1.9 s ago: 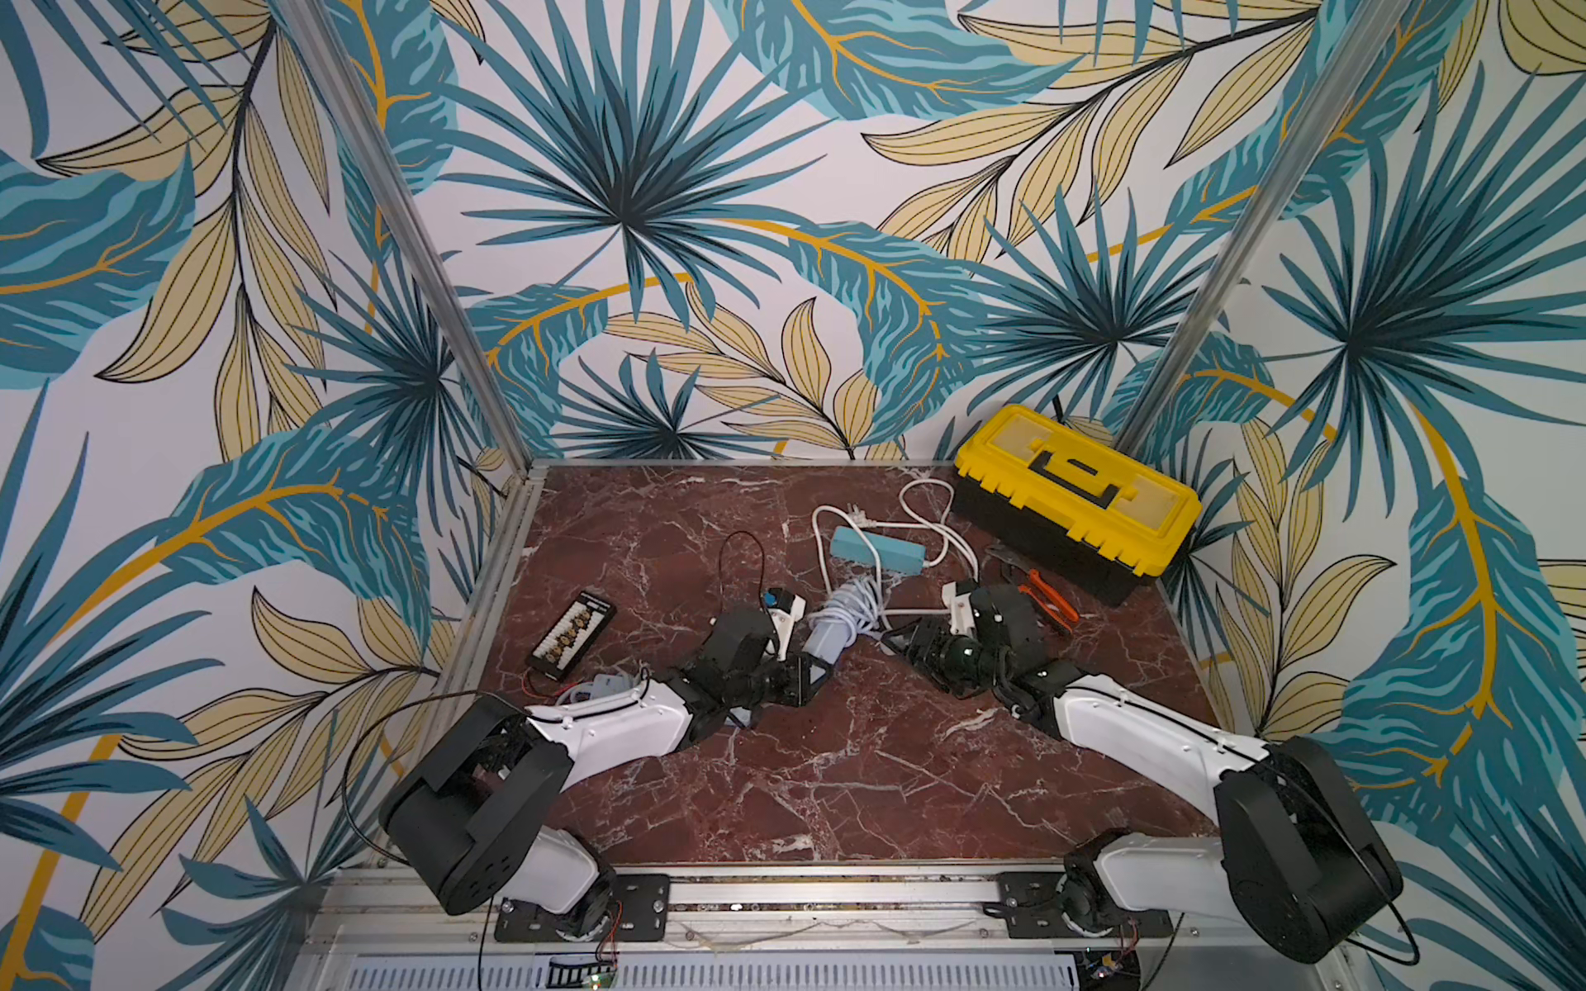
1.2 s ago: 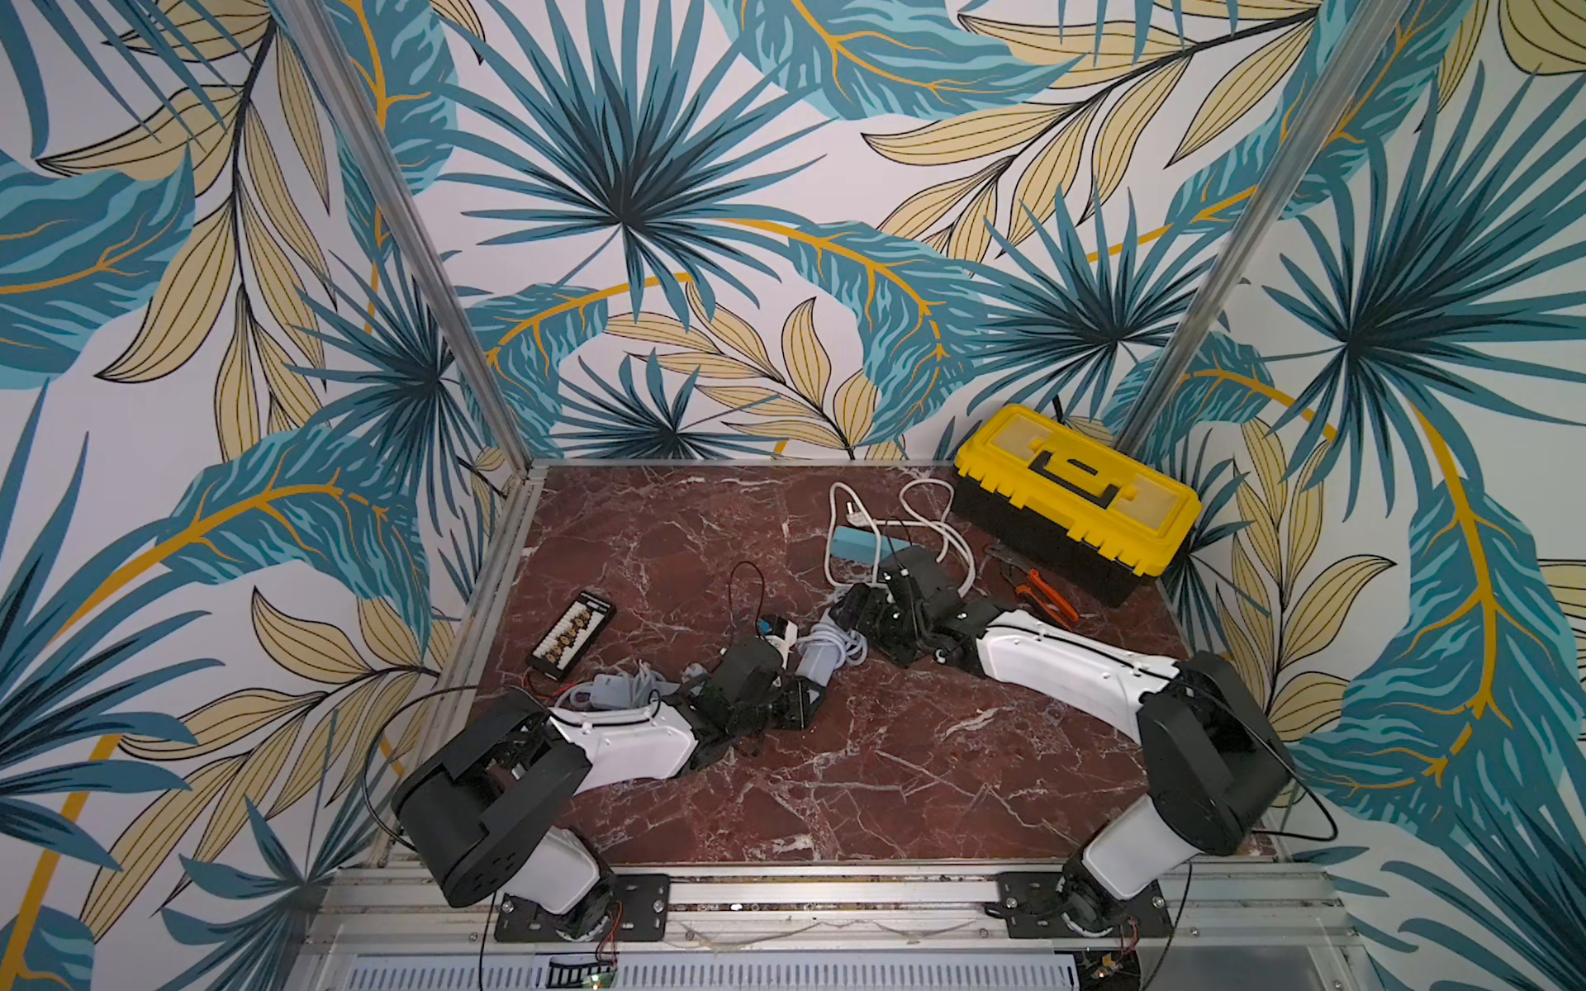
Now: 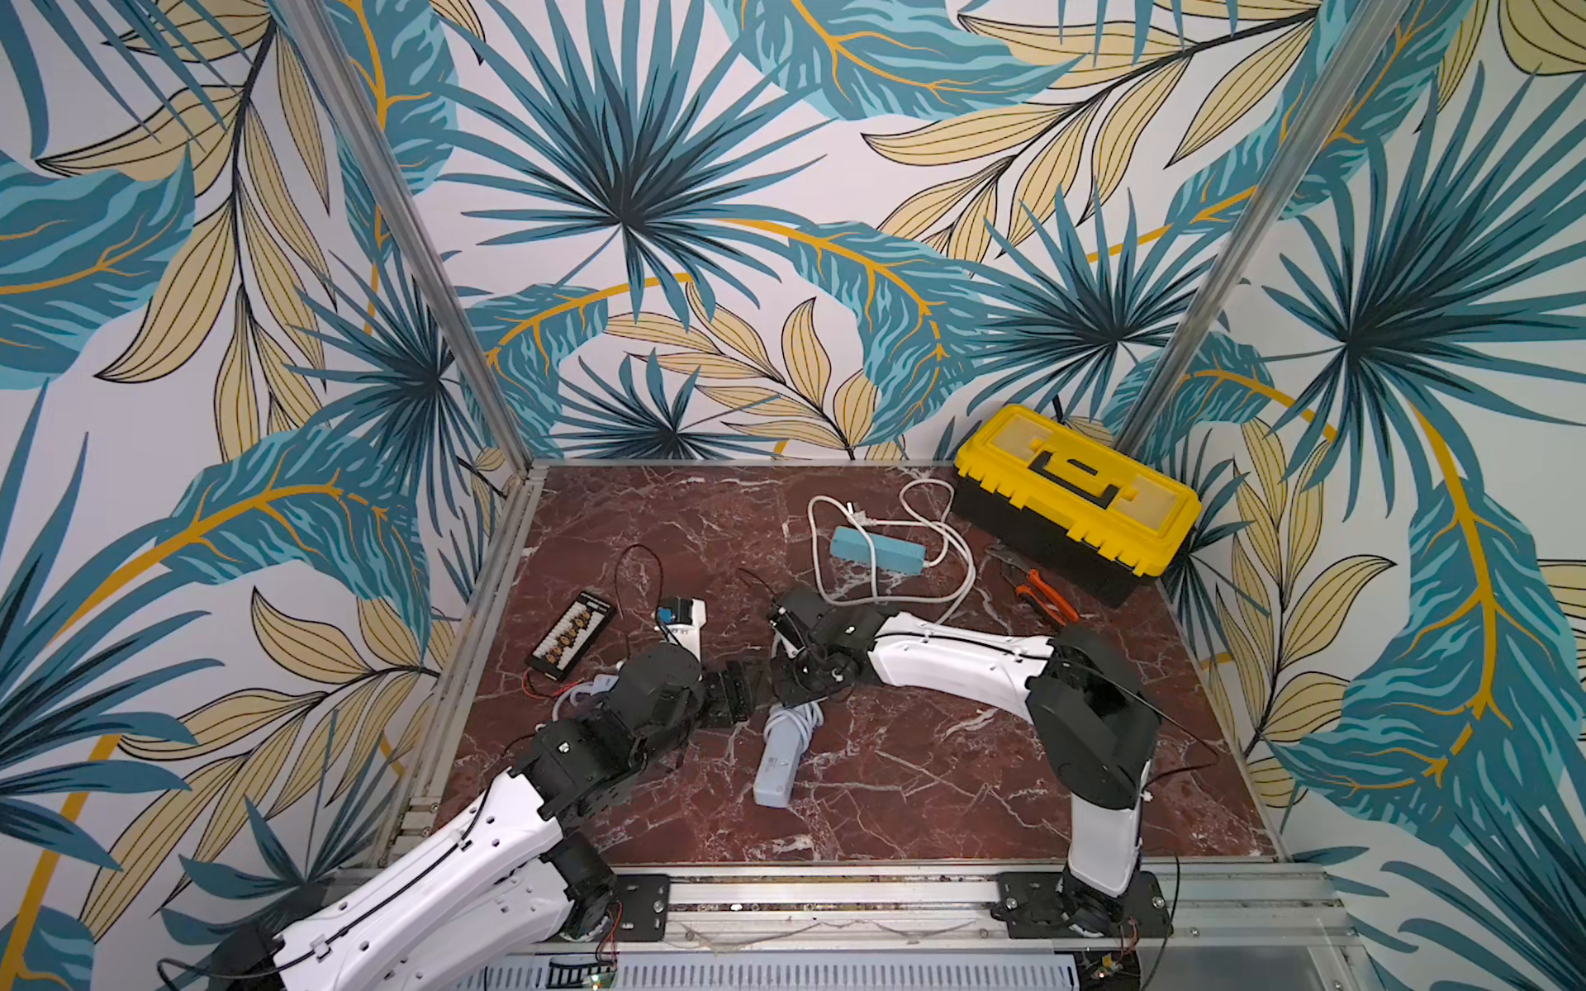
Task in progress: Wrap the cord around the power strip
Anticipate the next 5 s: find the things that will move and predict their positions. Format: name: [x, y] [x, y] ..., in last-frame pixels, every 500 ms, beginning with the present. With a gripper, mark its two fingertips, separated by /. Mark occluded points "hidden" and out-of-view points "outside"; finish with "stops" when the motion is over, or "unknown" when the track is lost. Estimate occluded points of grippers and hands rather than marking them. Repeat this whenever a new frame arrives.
teal power strip: [877, 550] [877, 550] [877, 550] [877, 550] [877, 550] [877, 550] [875, 540] [908, 446] [891, 477] [854, 567] [848, 595]
white power cord: [895, 550] [895, 550] [895, 550] [892, 565] [892, 565] [892, 565] [895, 575] [902, 571] [893, 585] [878, 602] [875, 602]
robot's left gripper: [715, 668]/[760, 665] [699, 671]/[747, 671] [687, 633]/[753, 642] [732, 587]/[784, 604] [747, 589]/[797, 606] [750, 590]/[797, 605] [749, 579]/[790, 588] [746, 552]/[788, 557] [736, 541]/[772, 535] [765, 563]/[795, 549] [787, 602]/[812, 582]
robot's right gripper: [775, 692]/[797, 683] [759, 700]/[800, 680] [771, 646]/[819, 625] [901, 547]/[925, 537] [883, 551]/[906, 535] [888, 560]/[909, 544] [885, 561]/[896, 553] [922, 459]/[937, 447] [913, 510]/[925, 492] [883, 592]/[889, 575] [877, 598]/[881, 583]

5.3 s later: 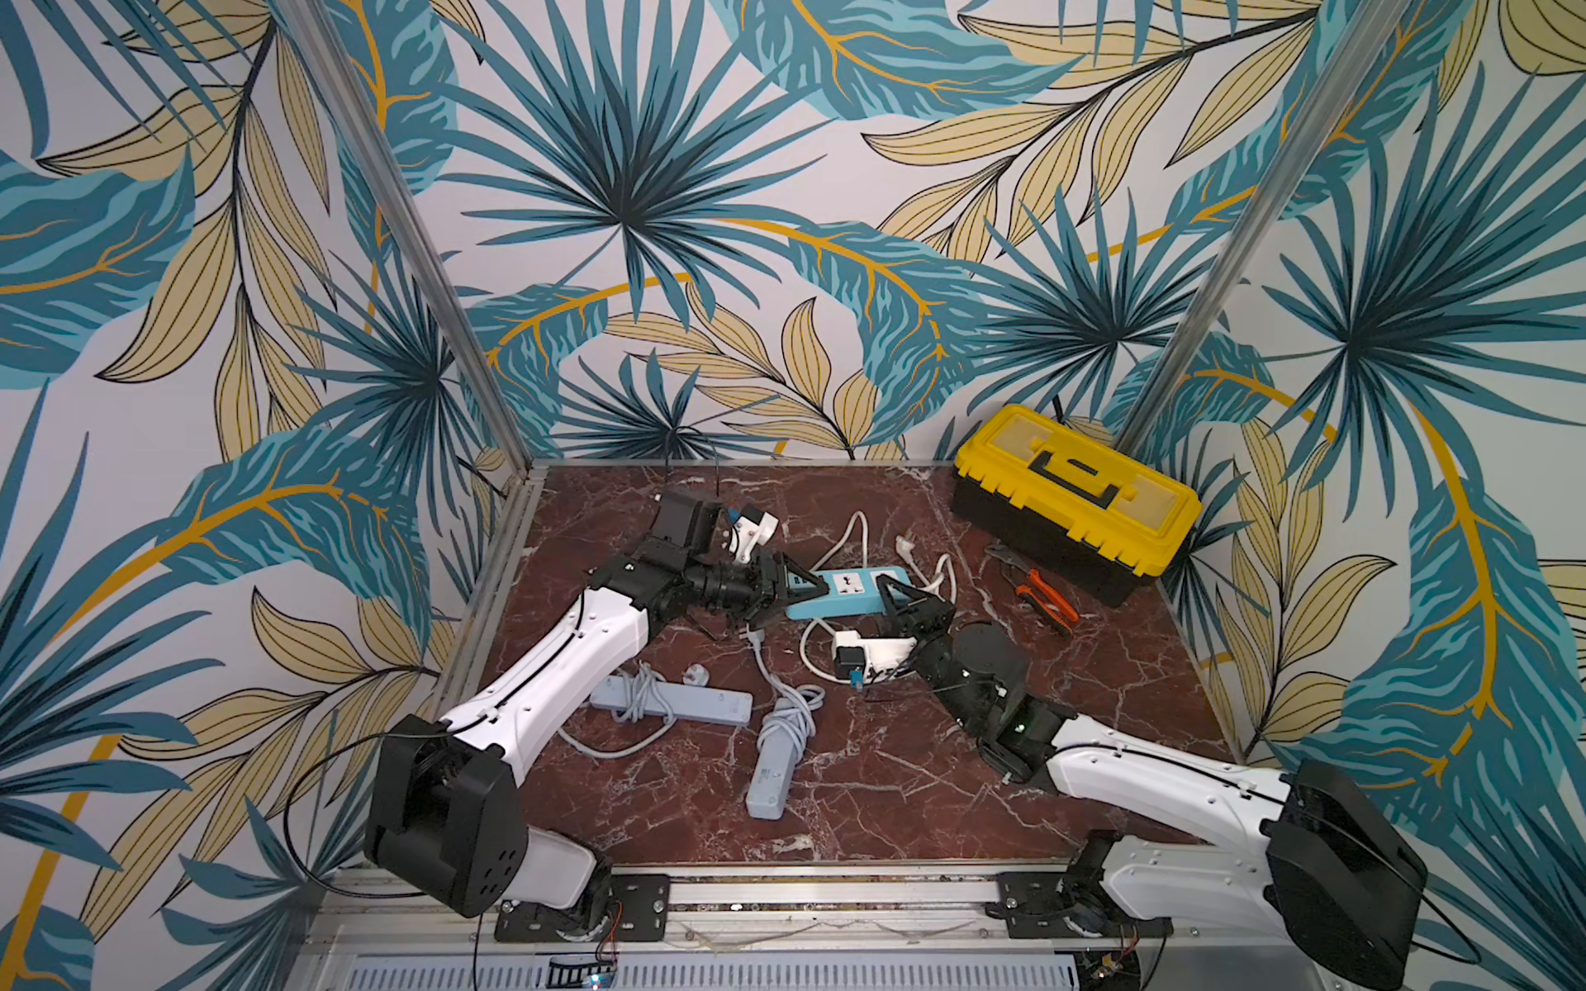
teal power strip: [848, 592] [842, 579] [838, 489] [860, 469] [880, 497] [891, 505] [884, 519] [880, 523] [882, 513] [886, 502] [794, 470]
white power cord: [875, 602] [871, 606] [863, 581] [876, 549] [882, 567] [882, 563] [879, 572] [875, 581] [872, 585] [870, 585] [891, 551]
robot's left gripper: [809, 608]/[827, 592] [807, 587]/[817, 574] [796, 496]/[806, 484] [833, 470]/[844, 463] [863, 507]/[874, 499] [849, 541]/[869, 520] [847, 561]/[869, 547] [883, 558]/[895, 552] [863, 526]/[872, 520] [881, 525]/[890, 520] [793, 507]/[804, 502]
robot's right gripper: [875, 593]/[879, 579] [864, 603]/[877, 575] [889, 576]/[934, 548] [945, 494]/[973, 515] [913, 472]/[915, 504] [926, 469]/[926, 481] [903, 492]/[906, 501] [902, 483]/[902, 492] [923, 522]/[940, 534] [884, 546]/[912, 558] [902, 499]/[903, 500]

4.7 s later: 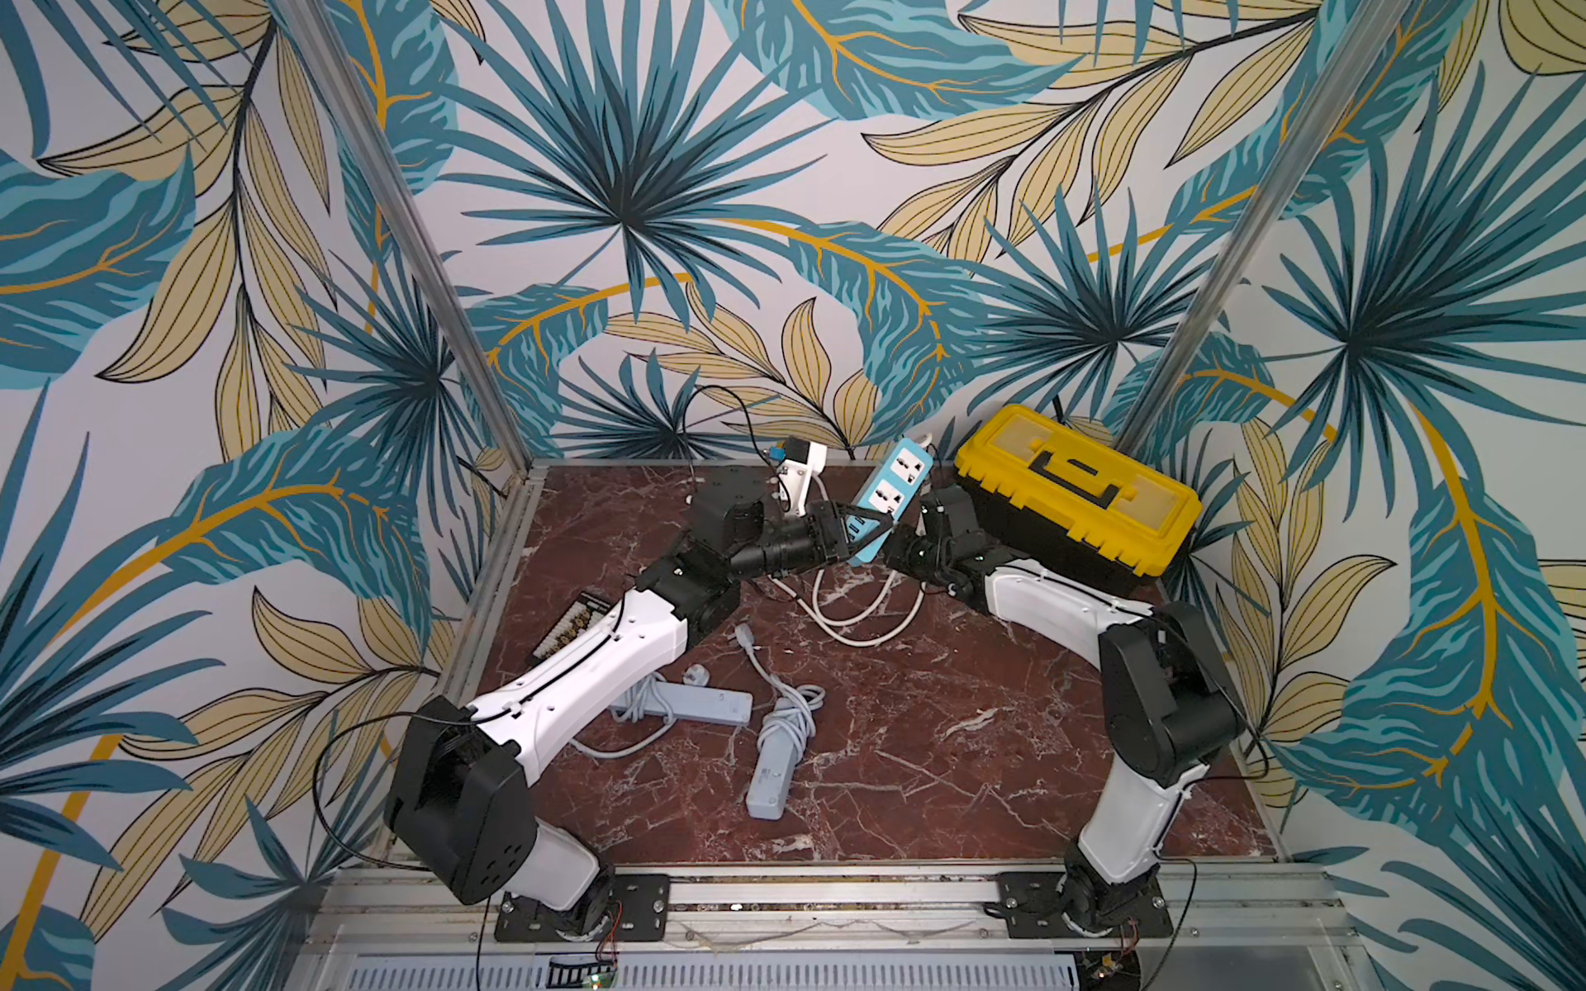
teal power strip: [887, 498] [748, 456] [730, 435] [842, 450] [858, 457] [842, 440] [824, 456] [834, 507] [862, 530] [877, 507] [850, 455]
white power cord: [870, 585] [902, 534] [929, 523] [936, 563] [928, 579] [910, 594] [898, 633] [912, 645] [924, 624] [927, 615] [915, 610]
robot's left gripper: [879, 528]/[888, 522] [757, 509]/[770, 504] [687, 428]/[703, 424] [829, 477]/[845, 481] [840, 479]/[856, 484] [809, 461]/[824, 462] [795, 482]/[811, 488] [817, 561]/[826, 576] [838, 552]/[845, 570] [846, 523]/[855, 542] [831, 472]/[845, 488]
robot's right gripper: [884, 543]/[894, 547] [977, 460]/[979, 461] [1056, 527]/[1058, 528] [1008, 587]/[1048, 598] [965, 496]/[1009, 496] [916, 494]/[919, 493] [901, 573]/[902, 571] [920, 494]/[922, 492] [884, 477]/[890, 470] [873, 499]/[891, 488] [888, 540]/[905, 536]

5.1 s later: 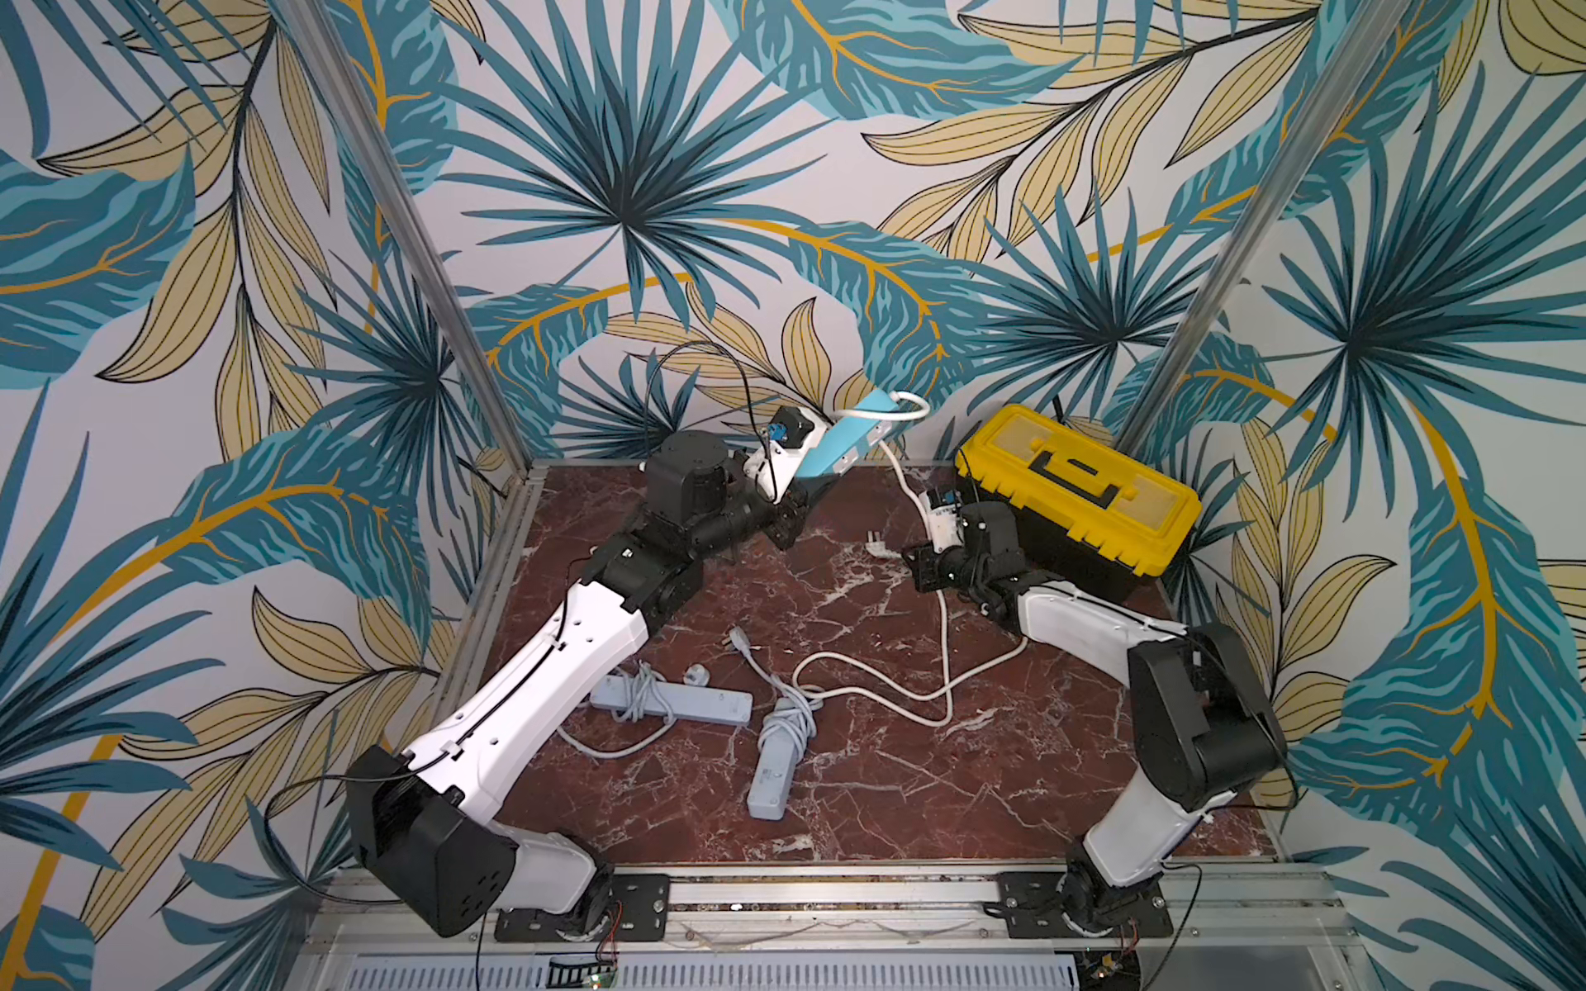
teal power strip: [842, 443] [820, 439] [872, 555] [897, 523] [875, 446] [851, 449] [841, 495] [880, 561] [899, 507] [875, 453] [822, 434]
white power cord: [912, 609] [890, 605] [959, 572] [976, 585] [953, 549] [941, 568] [940, 600] [953, 582] [958, 544] [944, 522] [901, 526]
robot's left gripper: [817, 461]/[833, 476] [790, 447]/[804, 461] [848, 555]/[854, 575] [877, 534]/[884, 555] [863, 465]/[876, 482] [772, 441]/[788, 451] [819, 525]/[828, 542] [855, 572]/[860, 591] [885, 518]/[892, 536] [864, 471]/[877, 485] [775, 439]/[792, 447]
robot's right gripper: [904, 550]/[911, 548] [908, 529]/[909, 527] [909, 426]/[910, 424] [883, 478]/[906, 458] [897, 531]/[919, 523] [891, 548]/[893, 546] [895, 504]/[896, 501] [885, 472]/[886, 469] [885, 498]/[911, 483] [888, 535]/[909, 525] [875, 594]/[891, 575]

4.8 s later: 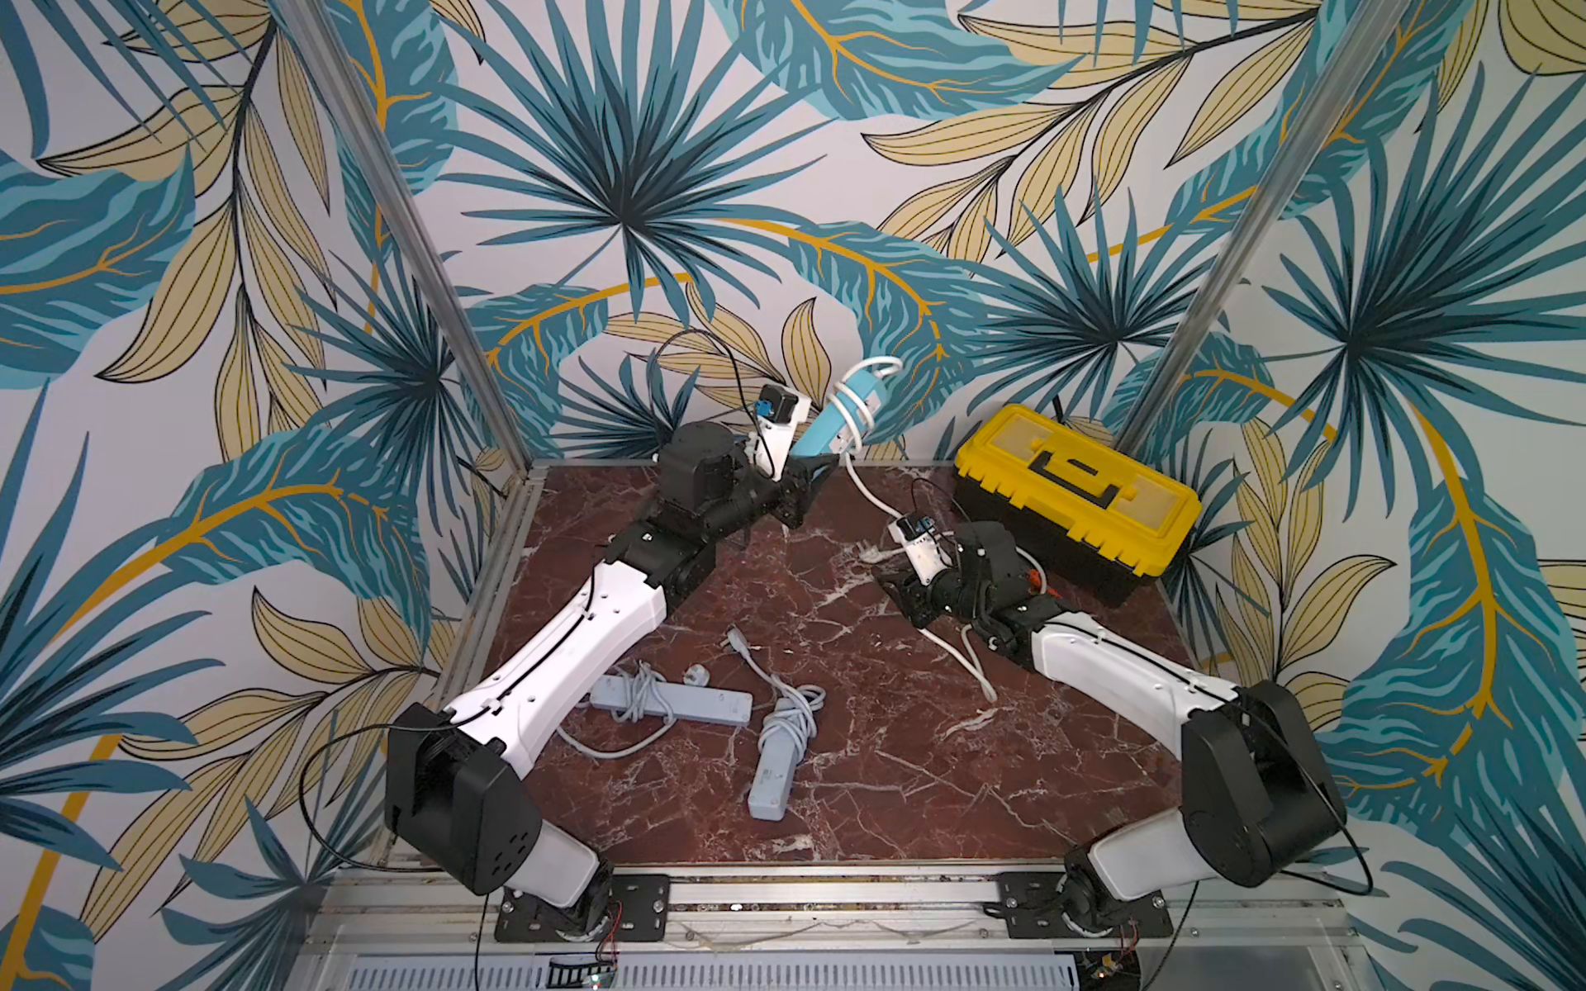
teal power strip: [833, 424] [805, 448] [850, 560] [838, 517] [824, 478] [808, 448] [793, 417] [801, 435] [847, 524] [868, 567] [891, 537]
white power cord: [912, 528] [885, 523] [947, 565] [945, 557] [933, 551] [904, 548] [875, 545] [870, 555] [900, 588] [909, 580] [919, 573]
robot's left gripper: [815, 447]/[831, 457] [781, 467]/[797, 478] [830, 567]/[836, 584] [837, 569]/[844, 585] [805, 491]/[819, 497] [790, 438]/[807, 444] [776, 420]/[793, 427] [768, 441]/[784, 447] [826, 533]/[835, 547] [844, 576]/[848, 593] [866, 547]/[870, 564]
robot's right gripper: [882, 582]/[899, 569] [881, 584]/[893, 558] [889, 500]/[897, 470] [898, 518]/[907, 491] [903, 561]/[917, 541] [885, 603]/[905, 585] [885, 606]/[909, 591] [896, 601]/[897, 600] [922, 504]/[922, 503] [940, 479]/[941, 477] [920, 518]/[935, 494]

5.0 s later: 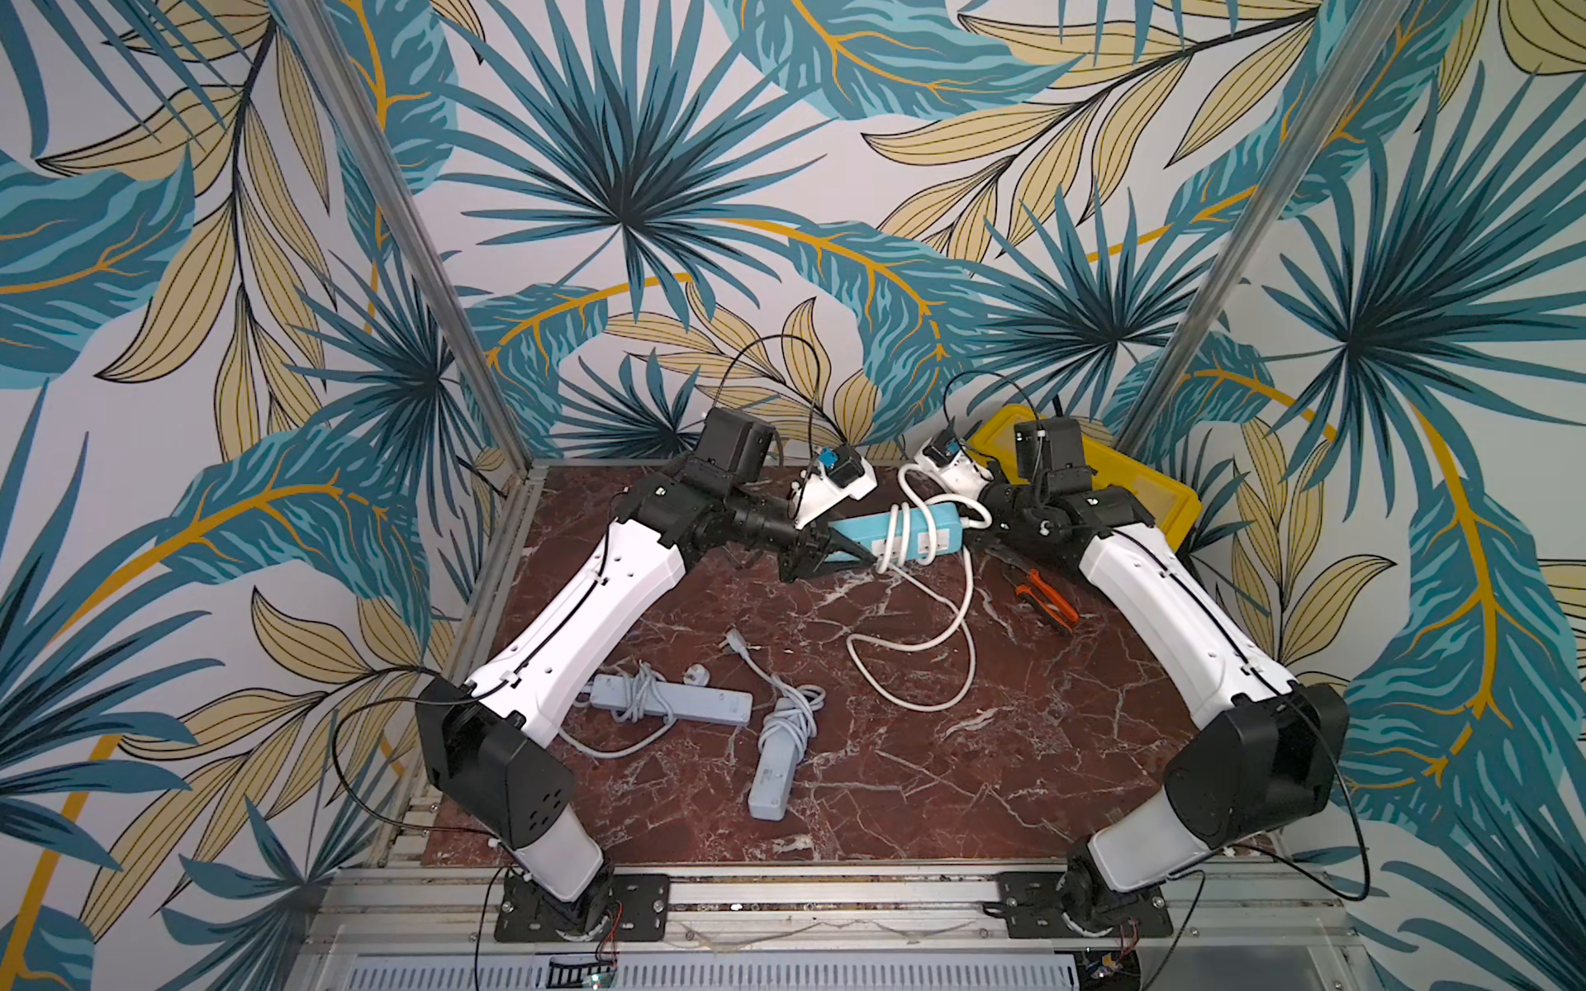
teal power strip: [892, 535] [896, 450] [895, 408] [897, 401] [773, 382] [812, 482] [836, 483] [853, 434] [870, 386] [806, 374] [805, 431]
white power cord: [919, 572] [927, 531] [923, 490] [904, 476] [845, 471] [877, 508] [887, 498] [886, 464] [885, 431] [852, 445] [870, 513]
robot's left gripper: [870, 544]/[874, 561] [875, 472]/[885, 487] [875, 422]/[888, 433] [884, 420]/[895, 425] [761, 401]/[777, 406] [759, 473]/[775, 483] [874, 611]/[877, 628] [891, 535]/[897, 554] [860, 415]/[874, 430] [786, 386]/[804, 393] [778, 460]/[792, 471]
robot's right gripper: [918, 516]/[934, 492] [900, 539]/[925, 525] [886, 539]/[898, 537] [841, 585]/[842, 584] [900, 595]/[902, 594] [940, 533]/[942, 531] [922, 443]/[923, 442] [864, 497]/[871, 489] [869, 536]/[889, 518] [888, 540]/[889, 539] [910, 550]/[911, 548]

